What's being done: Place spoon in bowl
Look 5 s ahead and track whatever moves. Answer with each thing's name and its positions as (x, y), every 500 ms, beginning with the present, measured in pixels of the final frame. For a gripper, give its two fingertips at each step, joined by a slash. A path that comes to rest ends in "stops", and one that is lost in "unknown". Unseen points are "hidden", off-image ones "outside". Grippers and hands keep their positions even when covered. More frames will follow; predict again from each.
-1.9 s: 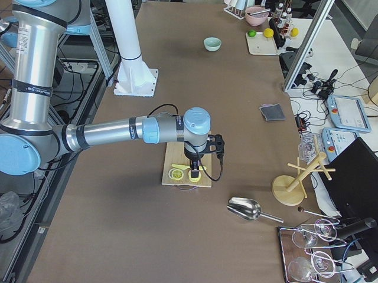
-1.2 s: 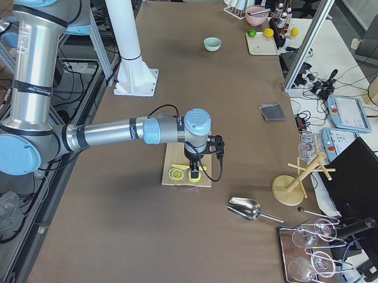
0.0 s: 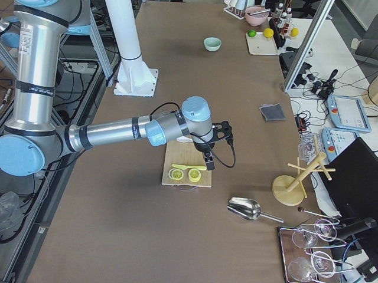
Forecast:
light green bowl: (213, 44) (213, 44) (213, 44) (213, 44) (214, 46) (216, 48) (216, 54) (212, 66) (209, 76) stops
robot's left gripper: outside (220, 2)/(215, 6) (216, 21)/(213, 24) (217, 33)/(215, 36) (213, 44)/(212, 45) (213, 48)/(212, 48) (217, 53)/(217, 53) (214, 68)/(214, 68) (208, 76)/(208, 76) (210, 69)/(209, 72) (215, 38)/(214, 44)
robot's right gripper: (206, 149)/(211, 168) (212, 142)/(213, 158) (213, 133)/(213, 148) (213, 132)/(213, 147) (213, 133)/(213, 148) (213, 133)/(213, 148) (213, 133)/(213, 148) (213, 133)/(213, 148) (213, 133)/(213, 148) (213, 133)/(213, 147) (214, 126)/(212, 141)

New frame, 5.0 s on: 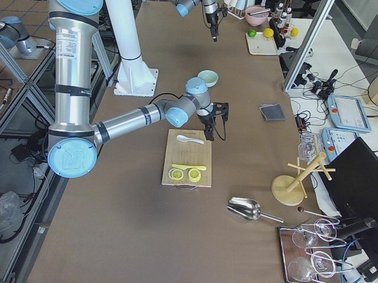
white spoon: (189, 139) (189, 139) (189, 139) (189, 139) (189, 139) (189, 139) (190, 135) (198, 114) (205, 93) (207, 87) (208, 84)
robot's left gripper: (215, 36)/(214, 42) (220, 11)/(216, 16) stops
robot's right gripper: (214, 126)/(212, 140) (207, 123)/(205, 136) (198, 129)/(196, 141) (198, 133)/(195, 142) (198, 138)/(197, 143) (198, 139)/(196, 145) (199, 136)/(198, 138) (208, 115)/(207, 118) (212, 96)/(211, 98) (215, 84)/(213, 85) (213, 81)/(211, 83)

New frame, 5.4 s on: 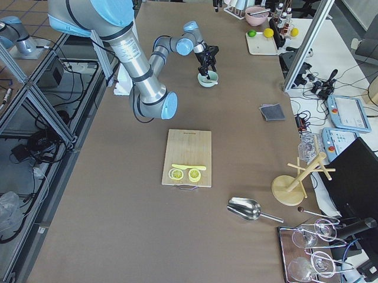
robot's left gripper: (218, 9)/(215, 14) (218, 8)/(215, 12) outside/(217, 0) outside outside outside outside outside outside outside outside
robot's right gripper: (215, 74)/(209, 80) (218, 82)/(216, 93) (220, 110)/(223, 123) (206, 144)/(210, 161) (196, 160)/(196, 179) (193, 165)/(192, 185) (188, 171)/(186, 191) stops

